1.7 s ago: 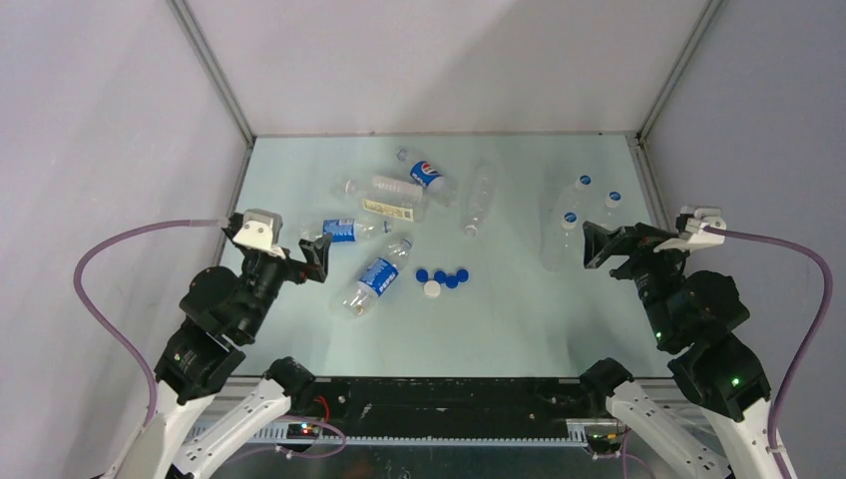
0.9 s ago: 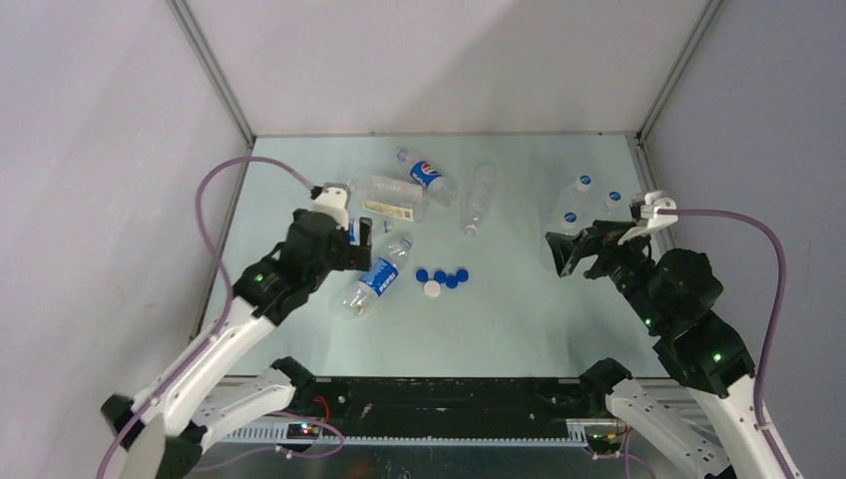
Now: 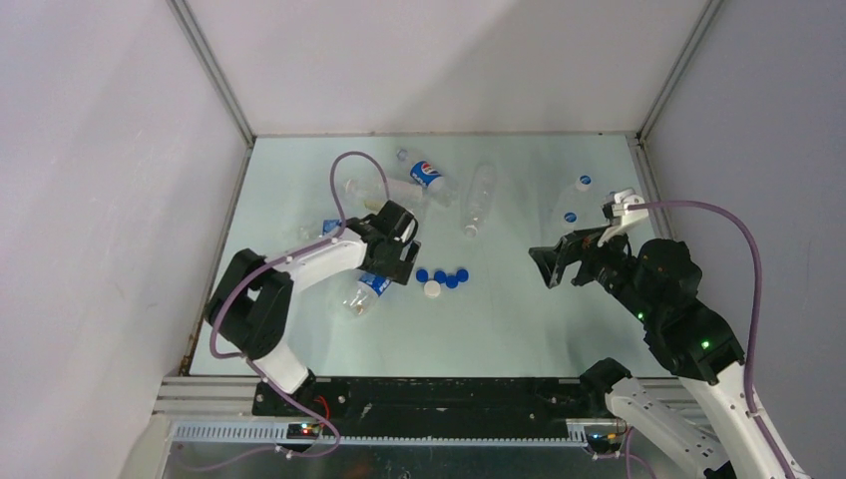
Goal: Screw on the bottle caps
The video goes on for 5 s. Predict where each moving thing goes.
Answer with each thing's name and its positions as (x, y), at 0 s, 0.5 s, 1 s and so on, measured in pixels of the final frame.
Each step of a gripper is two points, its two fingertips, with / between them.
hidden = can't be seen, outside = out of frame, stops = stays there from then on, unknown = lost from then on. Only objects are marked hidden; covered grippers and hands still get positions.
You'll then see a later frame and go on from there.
clear bottle with blue label: (377, 278) (379, 278) (380, 276) (373, 262) (361, 247) (344, 241) (332, 236) stops
blue bottle cap: (463, 275) (463, 275) (463, 275) (463, 275) (463, 275) (463, 275) (463, 275) (463, 275) (466, 281) (475, 307) (480, 323)
robot's left gripper: (367, 268)/(400, 279) (371, 270)/(403, 282) (379, 269)/(399, 277) (378, 258)/(393, 264) (361, 236)/(376, 244) (352, 224)/(368, 232) (335, 220)/(353, 227) stops
robot's right gripper: (530, 247)/(570, 232) (531, 257)/(568, 240) (531, 269)/(568, 251) (498, 284)/(529, 261) (468, 289)/(498, 271) (461, 269)/(495, 269) (452, 258)/(479, 268) (453, 266)/(473, 276) (462, 277)/(470, 281) (477, 308)/(486, 309) (472, 327)/(486, 323)

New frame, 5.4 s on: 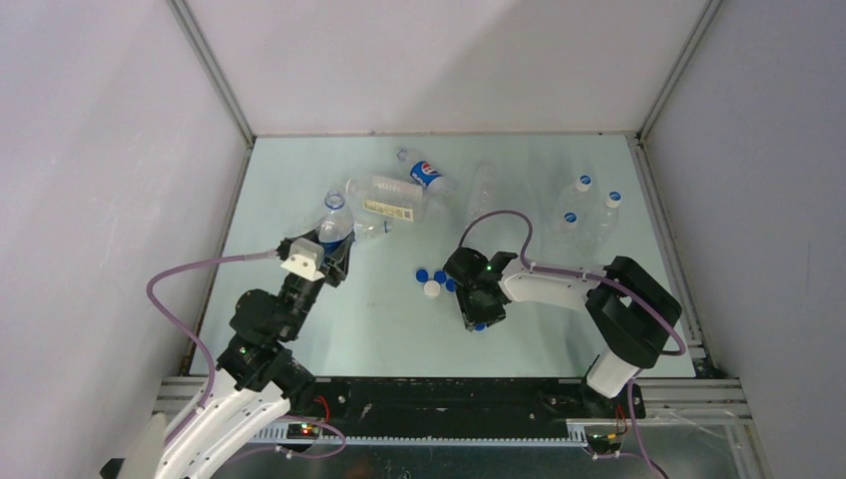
clear bottle with blue label: (332, 239) (334, 242) (337, 245) (368, 265) (397, 287) (407, 293) (408, 295) (407, 296) (406, 298) (406, 301) (406, 304)
blue bottle cap: (480, 324) (479, 324) (478, 323) (478, 283) (481, 272) (469, 286) (459, 289) (456, 290) (453, 291) stops
robot's left gripper: (333, 222)/(354, 231) (337, 223)/(358, 233) (339, 224)/(360, 235) (383, 248)/(395, 264) (415, 280)/(419, 298) (419, 287)/(421, 305) (418, 292)/(419, 310) (416, 290)/(418, 308) (415, 294)/(417, 311) (420, 299)/(421, 316) (420, 306)/(422, 322)
robot's right gripper: (471, 327)/(486, 323) (471, 325)/(486, 322) (473, 322)/(483, 319) (475, 282)/(483, 277) (477, 277)/(482, 266) (465, 295)/(465, 281) (459, 293)/(458, 279) (454, 296)/(453, 282) (452, 297)/(450, 283) (454, 299)/(452, 286) (456, 306)/(452, 293)

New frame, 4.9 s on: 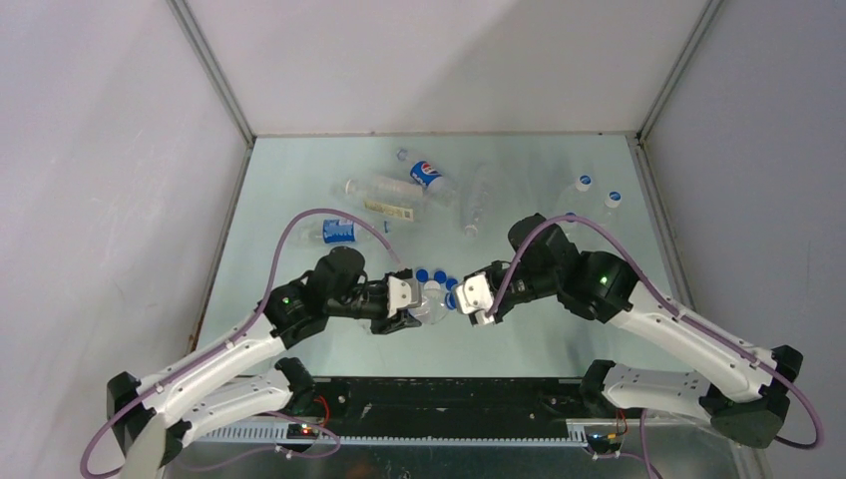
clear bottle with blue label: (406, 306) (404, 300) (408, 296) (414, 294) (415, 288) (411, 286) (423, 296) (424, 304) (424, 307) (424, 307) (428, 298)
blue bottle cap: (451, 300) (449, 287) (449, 278) (455, 271) (451, 264) (446, 258) (464, 274) (468, 290) (468, 293) (467, 292) (469, 279)
robot's left gripper: (421, 306)/(422, 323) (417, 294)/(420, 311) (418, 282)/(424, 297) (421, 276)/(429, 289) (421, 275)/(430, 288) (413, 271)/(422, 284) (432, 292)/(435, 307) (434, 301)/(435, 317) (433, 304)/(434, 320) (433, 306)/(434, 322) (438, 295)/(442, 310)
robot's right gripper: (456, 307)/(452, 294) (449, 295)/(448, 282) (449, 282)/(453, 273) (453, 269)/(461, 270) (447, 255)/(477, 260) (475, 266)/(503, 238) (482, 295)/(494, 243) (476, 305)/(474, 271) (473, 303)/(470, 281) (469, 301)/(467, 286) (466, 283)/(469, 271)

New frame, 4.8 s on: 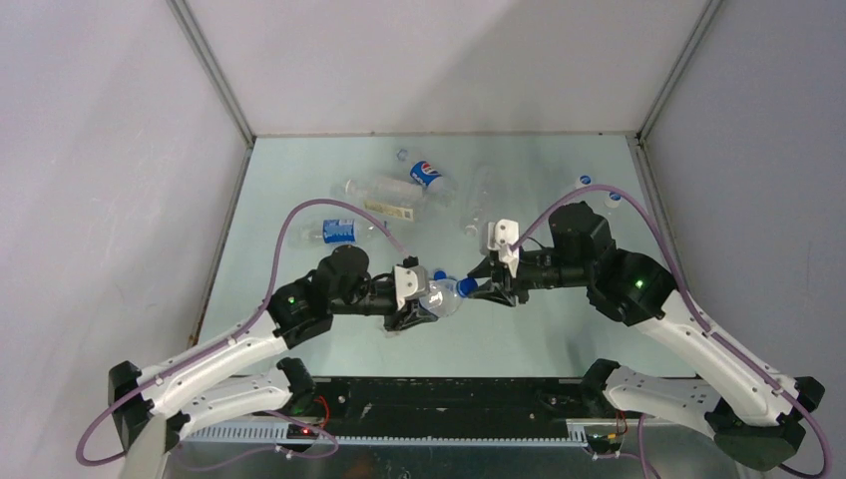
clear bottle with blue label: (426, 303) (431, 286) (423, 274) (406, 274) (385, 277) (371, 279) (366, 278) (362, 277) (365, 277) (367, 277) (372, 277)
blue bottle cap: (467, 286) (475, 272) (479, 323) (532, 351) (573, 363) (574, 362) (569, 360) (563, 359) stops
blue bottle cap: (452, 284) hidden (452, 284) (452, 284) (452, 284) (452, 284) hidden hidden (485, 332) stops
robot's left gripper: (436, 300)/(438, 316) (443, 280)/(451, 293) (438, 265)/(447, 278) (417, 266)/(426, 277) (389, 267)/(401, 273) (371, 267)/(384, 272) (365, 266)/(378, 272) (364, 266)/(377, 272) (369, 266)/(381, 272) stops
robot's right gripper: (466, 293)/(467, 279) (477, 267)/(486, 265) (469, 270)/(493, 260) (480, 276)/(506, 260) (479, 313)/(509, 302) (444, 291)/(468, 282) (440, 290)/(457, 283) (446, 287)/(456, 283) (475, 330)/(486, 325) stops

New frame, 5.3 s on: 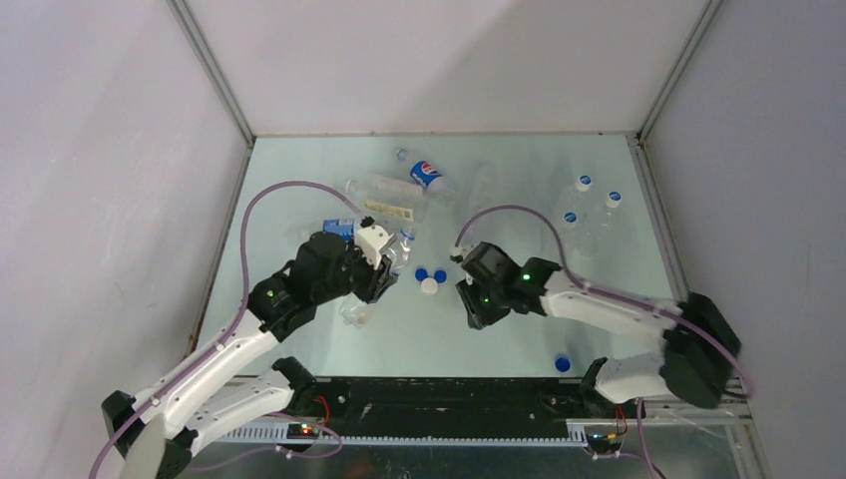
clear bottle with blue label: (377, 277) (403, 292) (415, 303) (418, 306) (416, 310) (414, 314) (414, 315) (415, 313) (415, 303) (416, 292) (418, 289)
blue bottle cap: (477, 323) (471, 295) (469, 282) (462, 287) (459, 292) (457, 296) (457, 296) (455, 294) (451, 284) (452, 264) (452, 260)
robot's left gripper: (386, 267)/(396, 277) (414, 287)/(417, 301) (425, 303)/(426, 318) (427, 306)/(428, 321) (427, 307)/(427, 323) (423, 313)/(423, 327) (425, 314)/(425, 328) (426, 313)/(427, 328) (426, 300)/(430, 315) (434, 285)/(439, 299) (435, 282)/(441, 296)
robot's right gripper: (472, 323)/(481, 317) (467, 300)/(470, 288) (468, 287)/(468, 273) (461, 292)/(460, 279) (459, 296)/(457, 282) (457, 301)/(454, 288) (457, 302)/(454, 289) (454, 301)/(452, 288) (450, 290)/(449, 279) (450, 268)/(452, 256) (450, 264)/(452, 252)

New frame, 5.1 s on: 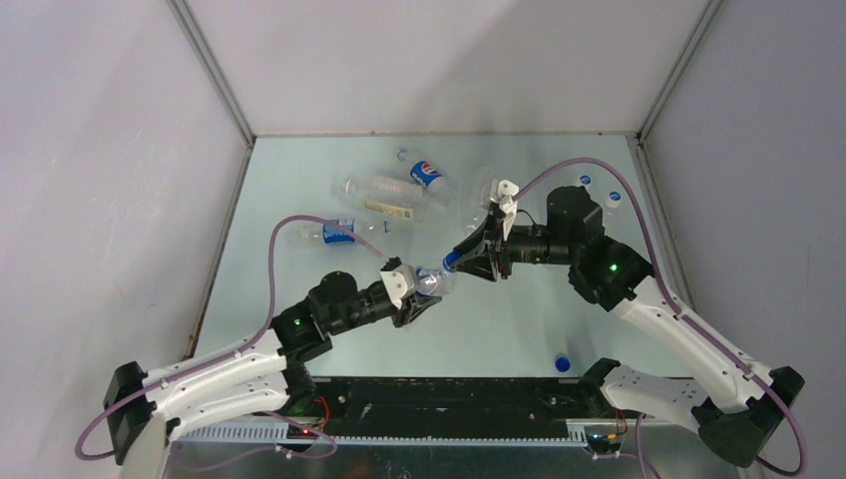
blue bottle cap: (452, 259) (454, 258) (454, 255) (452, 252) (450, 248) (448, 245) (447, 242) (447, 242) (447, 245) (447, 251) (448, 262)
robot's left gripper: (435, 282)/(441, 296) (434, 276)/(442, 290) (432, 270)/(440, 284) (426, 263)/(435, 276) (422, 258)/(431, 270) (420, 255)/(430, 267) (418, 251)/(427, 263) (416, 251)/(426, 262) (417, 253)/(427, 264) (422, 263)/(431, 275) (424, 272)/(432, 285)
robot's right gripper: (450, 264)/(453, 252) (452, 261)/(456, 251) (453, 257)/(458, 248) (450, 251)/(457, 245) (447, 247)/(456, 242) (446, 243)/(455, 240) (446, 239)/(455, 239) (445, 237)/(454, 238) (443, 238)/(454, 238) (446, 248)/(456, 247) (446, 259)/(455, 256)

